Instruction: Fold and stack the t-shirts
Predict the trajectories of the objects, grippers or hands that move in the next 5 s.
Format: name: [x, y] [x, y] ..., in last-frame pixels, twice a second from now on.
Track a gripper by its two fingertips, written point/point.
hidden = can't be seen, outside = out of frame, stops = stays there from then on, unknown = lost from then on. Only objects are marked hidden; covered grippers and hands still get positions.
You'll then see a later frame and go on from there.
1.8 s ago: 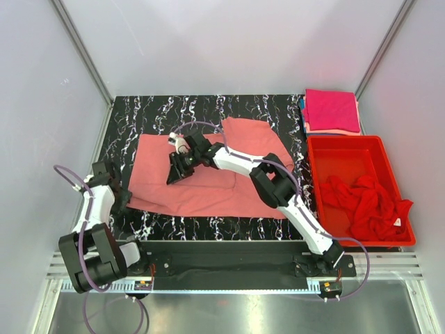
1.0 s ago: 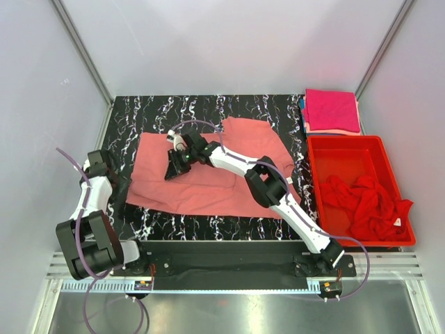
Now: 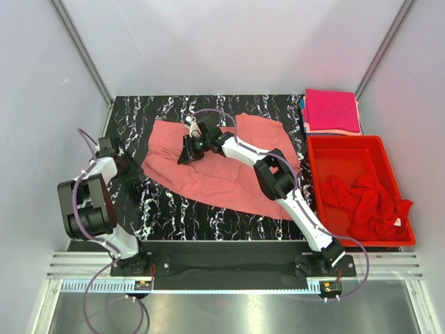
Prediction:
robot's left gripper: [134, 180]/[142, 174] [136, 175]/[144, 170] [130, 181]/[136, 177] [131, 192]/[140, 185] [132, 186]/[140, 180] [129, 179]/[135, 175] [130, 180]/[137, 177] [132, 178]/[136, 176] [133, 178]/[134, 178] [130, 180]/[130, 180] [127, 187]/[128, 186]
robot's right gripper: [179, 164]/[181, 164] [178, 163]/[180, 162] [176, 169]/[179, 168] [170, 174]/[173, 173] [165, 170]/[168, 170] [167, 170]/[167, 170] [166, 169]/[166, 169] [166, 169]/[166, 169] [167, 169]/[167, 169] [167, 168]/[167, 168] [165, 164]/[165, 164]

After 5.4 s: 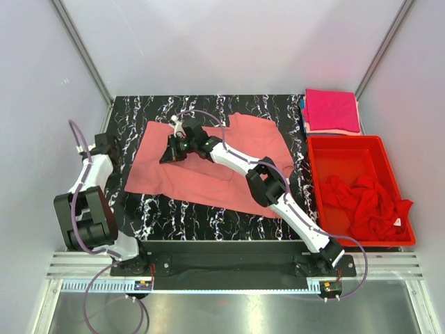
salmon pink t-shirt: [217, 165] [216, 165] [213, 167] [209, 169] [207, 170] [204, 171] [201, 172] [201, 169] stops
robot's left gripper: [109, 189]/[109, 189] [121, 190]/[129, 185] [126, 188]/[126, 188] [116, 200]/[120, 198] [117, 193]/[127, 185] [126, 197]/[126, 197] [114, 204]/[124, 196] [126, 181]/[131, 177] [124, 188]/[132, 180] [125, 159]/[139, 143] [125, 135]/[137, 121]
robot's right gripper: [161, 163]/[161, 163] [165, 168]/[168, 168] [196, 160]/[200, 160] [248, 183]/[251, 183] [245, 174]/[249, 174] [244, 174]/[247, 175] [243, 174]/[247, 174] [244, 170]/[247, 171] [247, 168]/[250, 168] [241, 135]/[252, 137] [246, 109]/[259, 113]

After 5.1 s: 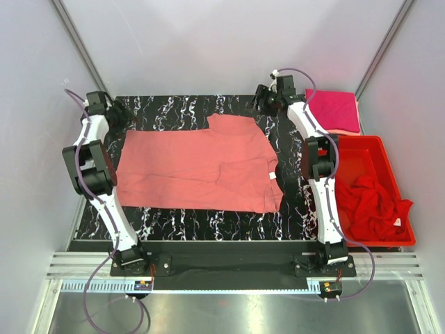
salmon pink t-shirt: [201, 167] [201, 167] [201, 167] [201, 167] [201, 166] [200, 170] [198, 176] [196, 179] stops
robot's left gripper: [124, 134]/[136, 121] [122, 140]/[134, 128] [125, 139]/[139, 130] [132, 131]/[132, 131] [130, 131]/[130, 131] [128, 137]/[128, 137] [122, 145]/[122, 145] [117, 150]/[117, 150] [103, 167]/[114, 158] [120, 164]/[131, 156] [117, 172]/[127, 164]
robot's right gripper: [248, 109]/[259, 113] [244, 115]/[253, 120] [240, 114]/[245, 118] [242, 113]/[242, 113] [244, 103]/[244, 103] [246, 123]/[246, 123] [247, 140]/[247, 140] [250, 154]/[250, 154] [245, 172]/[248, 172] [238, 164]/[245, 164] [243, 169]/[249, 168]

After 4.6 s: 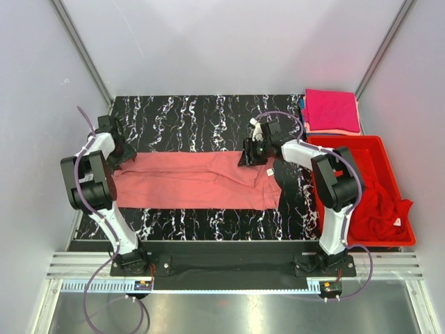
robot's left gripper: [121, 168]/[132, 161] [114, 173]/[125, 166] [109, 175]/[119, 169] [101, 168]/[111, 161] [119, 168]/[132, 160] [186, 140]/[199, 136] [205, 155]/[218, 152] [190, 149]/[205, 146] [160, 154]/[175, 148] [130, 169]/[144, 160] [117, 162]/[132, 151]
robot's right gripper: [239, 166]/[247, 165] [243, 169]/[249, 168] [244, 168]/[250, 167] [247, 169]/[248, 169] [243, 166]/[250, 165] [249, 171]/[256, 172] [253, 175]/[253, 175] [236, 190]/[236, 190] [233, 188]/[238, 186] [248, 191]/[254, 190] [254, 160]/[258, 160]

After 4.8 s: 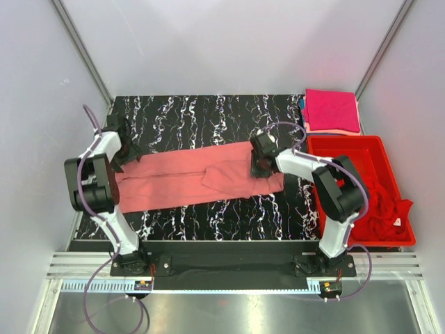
salmon pink t-shirt: [197, 177] [201, 163] [202, 159] [202, 159] [202, 159] [216, 155] stops
robot's left gripper: [123, 171]/[137, 161] [147, 167]/[164, 160] [168, 193]/[184, 187] [163, 195]/[179, 188] [164, 198]/[180, 190] [174, 187]/[192, 180] [176, 209]/[193, 203] [150, 170]/[166, 162] [134, 182]/[150, 172] [137, 177]/[154, 168] [136, 180]/[154, 169]
robot's right gripper: [253, 175]/[258, 176] [252, 129]/[260, 130] [270, 125]/[279, 130] [276, 136]/[283, 141] [279, 134]/[279, 134] [292, 113]/[297, 116] [263, 116]/[276, 123] [210, 185]/[222, 190] [185, 208]/[196, 211] [195, 215]/[195, 215] [207, 216]/[219, 218]

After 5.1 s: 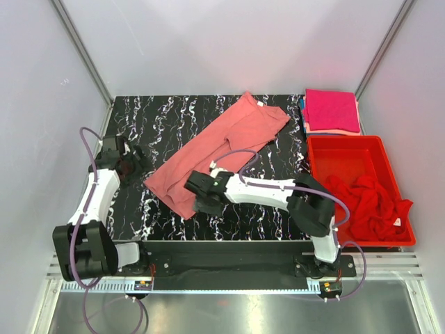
salmon pink t-shirt: [217, 154] [217, 154] [217, 154] [229, 164] [240, 176] stops
robot's left gripper: [135, 181]/[152, 169] [132, 181]/[147, 168] [132, 181]/[147, 167] [146, 184]/[162, 172] [176, 207]/[192, 200] [185, 226]/[199, 222] [185, 225]/[198, 222] [182, 225]/[196, 222] [185, 227]/[198, 224] [188, 231]/[201, 229] [193, 231]/[204, 229]
robot's right gripper: [199, 210]/[211, 213] [188, 207]/[199, 212] [193, 212]/[197, 214] [224, 223]/[224, 223] [259, 237]/[265, 237] [228, 226]/[232, 225] [236, 236]/[237, 236] [239, 242]/[240, 241] [224, 234]/[229, 234] [227, 235]/[236, 235] [259, 251]/[269, 255]

